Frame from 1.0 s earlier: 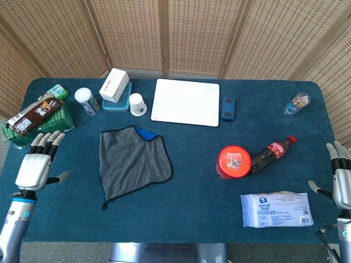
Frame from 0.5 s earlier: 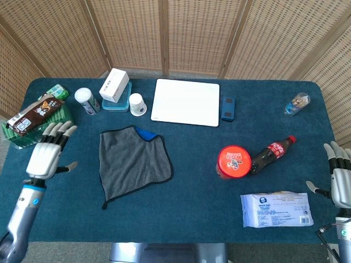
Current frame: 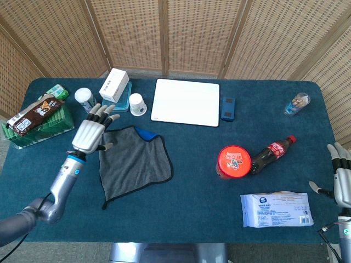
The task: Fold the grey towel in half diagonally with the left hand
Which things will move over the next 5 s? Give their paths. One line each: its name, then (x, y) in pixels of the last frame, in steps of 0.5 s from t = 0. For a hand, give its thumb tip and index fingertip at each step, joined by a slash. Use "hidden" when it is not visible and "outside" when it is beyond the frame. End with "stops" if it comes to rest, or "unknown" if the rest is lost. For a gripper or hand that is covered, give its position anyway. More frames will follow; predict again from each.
grey towel with blue underside: (132, 161) (132, 161) (132, 161) (132, 161) (132, 161) (132, 161) (131, 163) (129, 166) (126, 169) (124, 171) (124, 173)
left robot hand: (112, 144)/(120, 116) (134, 143)/(144, 118) (143, 142)/(153, 118) (146, 140)/(153, 123) (147, 138)/(152, 128) (147, 139)/(150, 133) (143, 149)/(146, 144) (124, 167)/(128, 161) (113, 184)/(116, 178) (104, 194)/(107, 188) (101, 199)/(103, 195)
right robot hand: (310, 182)/(329, 145) (316, 183)/(337, 146) (317, 184)/(338, 147) (317, 184)/(339, 147) (317, 184)/(338, 147) (315, 184)/(336, 148) (313, 185)/(333, 148) stops

